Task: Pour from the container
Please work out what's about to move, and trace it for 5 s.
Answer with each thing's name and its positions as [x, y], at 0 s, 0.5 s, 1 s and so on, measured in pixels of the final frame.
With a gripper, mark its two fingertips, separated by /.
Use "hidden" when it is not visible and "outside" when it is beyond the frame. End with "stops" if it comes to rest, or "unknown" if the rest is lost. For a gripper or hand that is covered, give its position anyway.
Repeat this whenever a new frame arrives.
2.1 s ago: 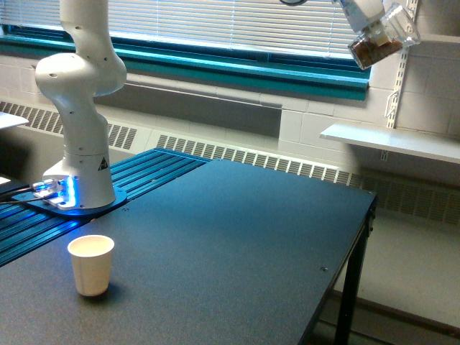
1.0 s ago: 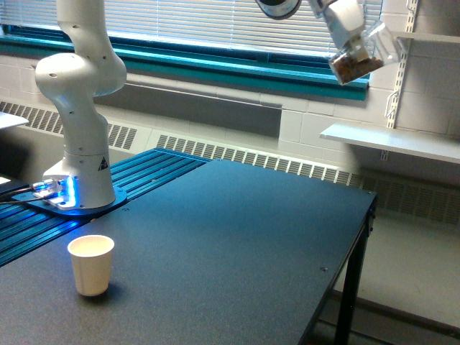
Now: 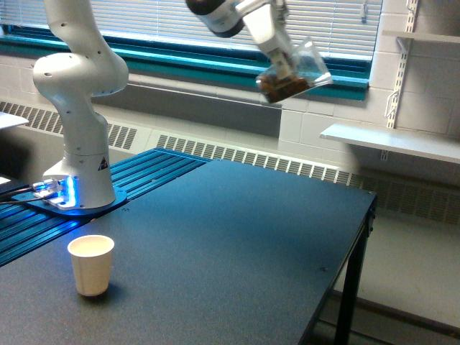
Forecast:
clear plastic cup: [295, 72] [251, 90] [214, 110] [186, 123] [156, 133] [132, 149] [112, 160] [96, 171] [89, 185] [90, 195] [93, 205]
brown almonds: [282, 88] [238, 106] [201, 125] [174, 137] [146, 145] [130, 159] [108, 168] [93, 177] [86, 188] [87, 197] [89, 207]
gripper: [293, 83]/[294, 84] [245, 102]/[247, 103] [209, 120]/[212, 120] [184, 133]/[187, 134] [151, 141]/[154, 141] [127, 158]/[131, 158] [105, 167]/[110, 167] [92, 175]/[97, 175] [84, 186]/[89, 186] [82, 199]/[86, 199] [86, 206]/[90, 206]

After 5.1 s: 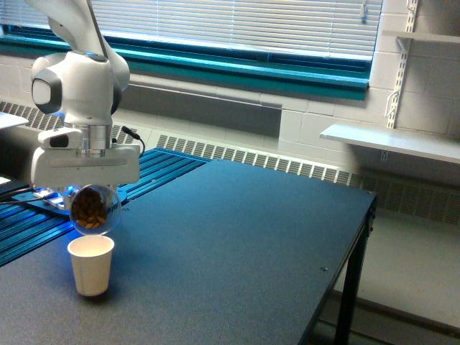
gripper: [86, 207]/[90, 207] [85, 207]/[89, 207] [86, 201]/[90, 201] [89, 200]/[93, 200] [84, 201]/[88, 201] [73, 203]/[77, 203] [77, 204]/[81, 204] [83, 203]/[87, 203] [82, 202]/[86, 202] [77, 203]/[81, 203] [77, 203]/[81, 203]

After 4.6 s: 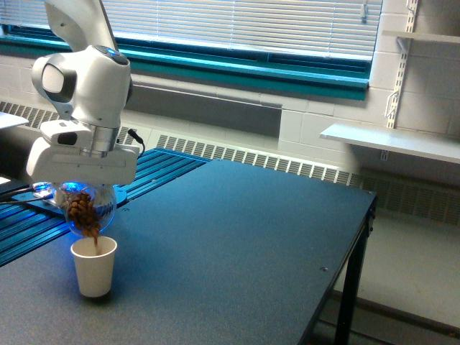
brown almonds: [83, 213] [83, 212] [82, 213] [81, 214] [80, 215] [79, 216] [78, 217] [80, 225] [82, 232] [86, 248] [89, 256]
gripper: [76, 203]/[80, 203] [77, 203]/[81, 203] [76, 202]/[80, 202] [73, 203]/[77, 203] [73, 203]/[77, 203] [73, 202]/[77, 202] [70, 202]/[74, 202] stops

